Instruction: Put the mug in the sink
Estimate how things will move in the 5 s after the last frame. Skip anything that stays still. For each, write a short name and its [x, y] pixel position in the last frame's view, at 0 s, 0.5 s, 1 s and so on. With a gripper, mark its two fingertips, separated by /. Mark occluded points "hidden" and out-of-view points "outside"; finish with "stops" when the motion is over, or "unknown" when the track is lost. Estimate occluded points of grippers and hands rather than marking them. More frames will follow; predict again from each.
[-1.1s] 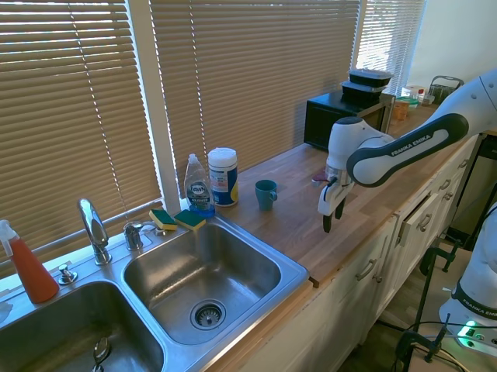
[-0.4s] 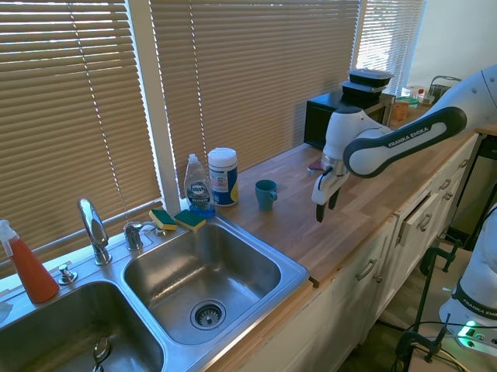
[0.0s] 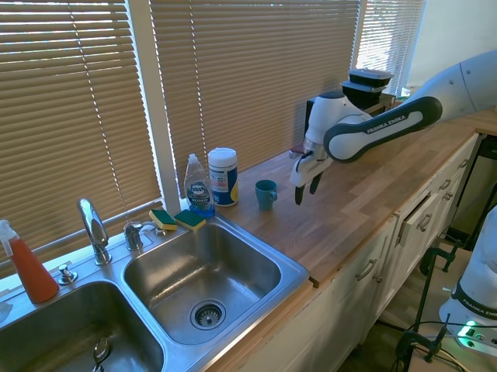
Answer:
teal mug: [266, 195] [266, 195] [266, 195] [266, 195] [266, 195] [265, 196] [264, 197] [264, 195] [261, 193] [244, 205] [222, 227]
robot gripper: [298, 205]/[311, 194] [269, 191]/[285, 182] [255, 195]/[272, 185] [248, 208]/[266, 195] [249, 208]/[265, 197] [255, 205]/[262, 200] [256, 204]/[260, 201] [256, 200]/[260, 197] [252, 200]/[256, 197] [236, 213]/[240, 209] [213, 236]/[217, 233]

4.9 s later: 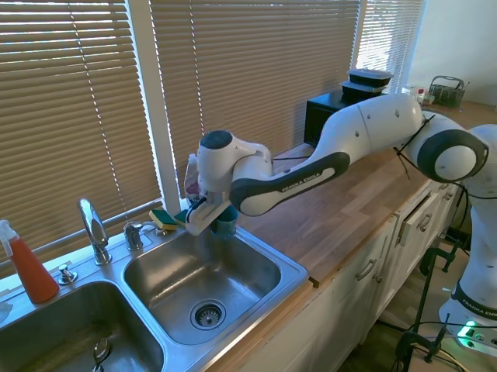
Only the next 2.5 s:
teal mug: [224, 221] [217, 245] [210, 269] [204, 291] stops
robot gripper: [215, 230]/[219, 226] [209, 253]/[213, 250] [203, 276]/[206, 273] [197, 298]/[201, 294] [193, 298]/[203, 291] [189, 299]/[205, 288]

